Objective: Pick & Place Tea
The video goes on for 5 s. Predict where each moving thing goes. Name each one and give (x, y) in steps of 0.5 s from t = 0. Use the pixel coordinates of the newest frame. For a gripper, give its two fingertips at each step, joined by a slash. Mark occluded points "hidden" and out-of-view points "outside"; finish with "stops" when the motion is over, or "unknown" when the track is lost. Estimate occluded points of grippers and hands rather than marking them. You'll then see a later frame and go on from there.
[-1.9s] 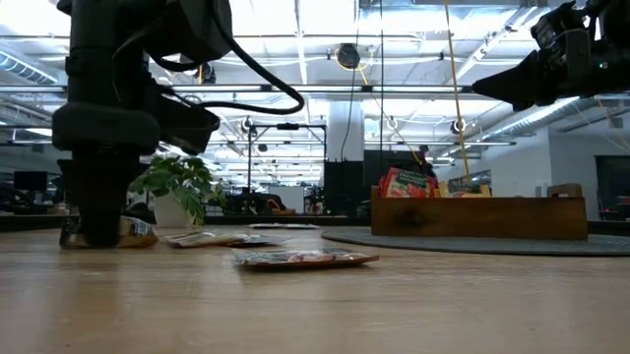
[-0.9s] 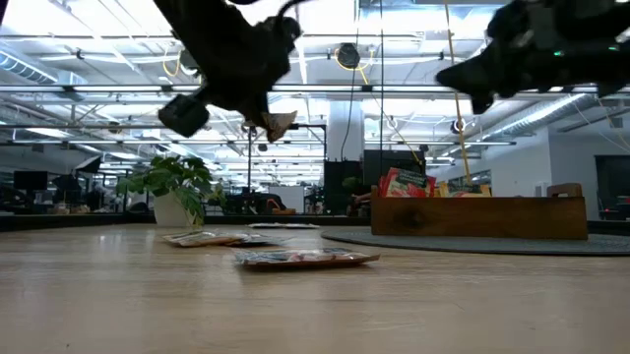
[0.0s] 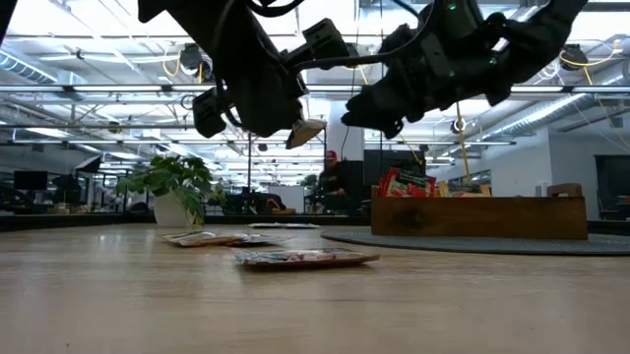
brown tea packet: (306, 133) (327, 125) (326, 126) (324, 120) (362, 145) (433, 133) (471, 134) (487, 134) (499, 144) (505, 161) (510, 180)
robot's left gripper: (301, 120)/(300, 121) (321, 112)/(321, 112) (324, 111)/(323, 112) (330, 100)/(326, 106) (300, 20)/(298, 59) outside/(266, 23) (219, 24)/(237, 38) (228, 48)/(243, 61) (304, 68)/(308, 57) (270, 74)/(274, 59) (268, 72)/(272, 57)
robot's right gripper: (345, 106)/(341, 118) (321, 103)/(312, 126) (320, 114)/(313, 130) (319, 126)/(319, 127) (348, 150)/(348, 151) (433, 141)/(432, 142) (469, 145)/(469, 146) (487, 148)/(487, 149) (499, 159)/(499, 159) (517, 180)/(517, 180) (517, 199)/(518, 200)

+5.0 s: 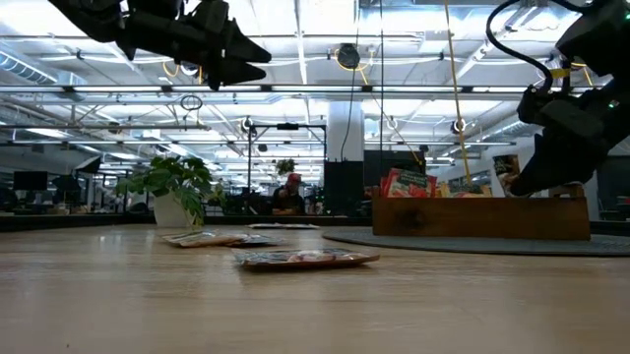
brown tea packet: (510, 180) (510, 176) (511, 172) (518, 178) (526, 186) (529, 188) (529, 187) (533, 190) (540, 199) (541, 198) (545, 198)
wooden box: (480, 216) (489, 217) stops
robot's right gripper: (517, 199)/(518, 200) (510, 192)/(513, 196) (510, 192)/(513, 196) (505, 175)/(508, 180) (513, 178)/(514, 179) (512, 173)/(512, 173) (523, 182)/(523, 182) (518, 179)/(518, 179) (522, 185)/(522, 185) (519, 184)/(523, 186) (506, 171)/(514, 175)

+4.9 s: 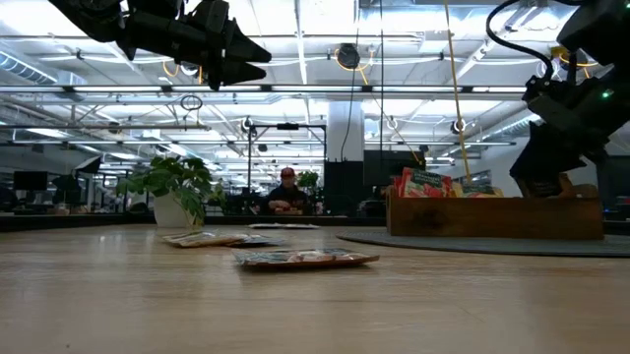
robot's left gripper: (268, 72)/(273, 57) (268, 72)/(273, 57) (268, 72)/(273, 57) (268, 72)/(273, 57) (268, 72)/(273, 57) (268, 72)/(273, 57) (268, 72)/(273, 57) (268, 72)/(273, 56) (268, 72)/(273, 56) (270, 63)/(275, 43) (265, 105)/(278, 90)
robot's right gripper: (510, 175)/(519, 180) (486, 122)/(484, 130) (534, 185)/(534, 185) (549, 187)/(549, 187) (541, 181)/(541, 181) (535, 184)/(535, 184) (512, 182)/(512, 182) (442, 118)/(442, 118) (439, 92)/(432, 101) (442, 81)/(433, 89) (443, 95)/(435, 101)

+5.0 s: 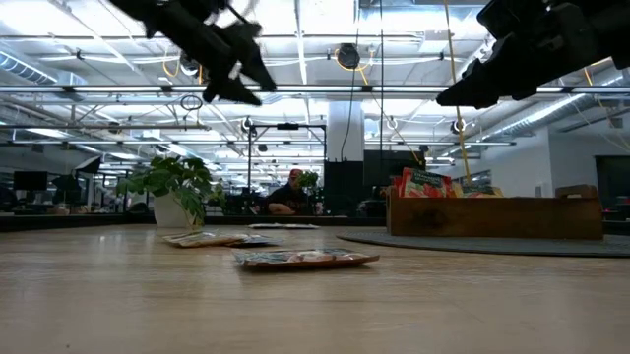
robot's left gripper: (265, 105)/(278, 90) (279, 179)/(286, 183) (267, 218)/(275, 222) (267, 229)/(274, 234) (269, 232)/(271, 234) (267, 225)/(267, 225) (265, 205)/(265, 205) (271, 232)/(271, 232) (258, 216)/(258, 216) (279, 202)/(269, 207) (270, 198)/(245, 208)
robot's right gripper: (443, 95)/(435, 101) (444, 95)/(436, 101) (445, 99)/(437, 104) (445, 99)/(437, 104) (445, 99)/(437, 104) (446, 99)/(437, 105) (446, 100)/(438, 106) (445, 99)/(438, 105) (447, 102)/(439, 108) (448, 105)/(440, 110) (450, 110)/(442, 115)

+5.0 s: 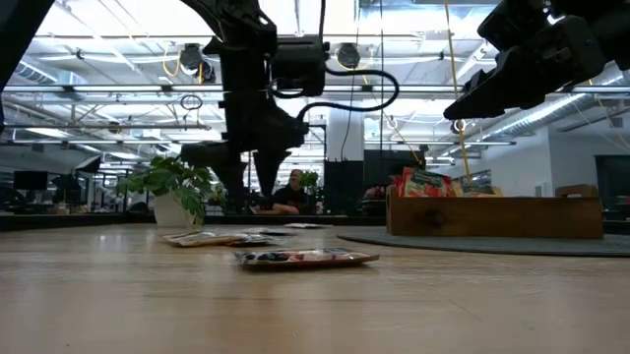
pale tea packet: (269, 232) (273, 233) (279, 232) (284, 231) (296, 230) (300, 230) (300, 230) (296, 231) (294, 232) (289, 231) (284, 231)
robot's left gripper: (270, 198)/(245, 208) (279, 207)/(252, 214) (282, 225)/(254, 233) (282, 238)/(255, 246) (277, 244)/(272, 245) (250, 239)/(250, 239) (312, 173)/(307, 179) (300, 226)/(287, 228) (294, 234)/(285, 232) (290, 228)/(285, 232) (263, 225)/(251, 228)
robot's right gripper: (450, 110)/(442, 115) (450, 110)/(442, 115) (453, 116)/(445, 120) (453, 116)/(445, 120) (453, 116)/(445, 120) (453, 116)/(445, 120) (452, 114)/(444, 118) (454, 117)/(445, 121) (457, 123)/(448, 127) stops

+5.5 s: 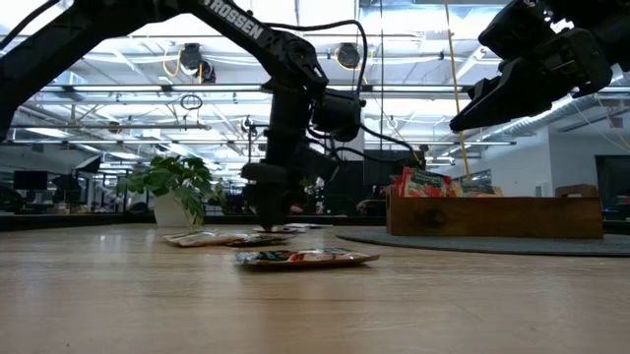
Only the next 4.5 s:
pale tea packet: (280, 230) (277, 229) (274, 228) (270, 228) (261, 226) (254, 227) (284, 194) (315, 161) (338, 126) (348, 114)
robot's left gripper: (277, 222)/(262, 229) (293, 227)/(279, 230) (277, 220)/(271, 229) (262, 222)/(266, 228) (258, 230)/(268, 232) (251, 240)/(260, 244) (258, 242)/(258, 242) (327, 174)/(327, 174) (347, 124)/(347, 124) (354, 115)/(354, 115)
robot's right gripper: (457, 123)/(448, 127) (459, 126)/(450, 130) (460, 128)/(451, 131) (460, 128)/(451, 131) (461, 131)/(452, 134) (460, 128)/(451, 132) (460, 129)/(452, 132) (459, 126)/(450, 130) (419, 87)/(417, 94) (389, 96)/(389, 103)

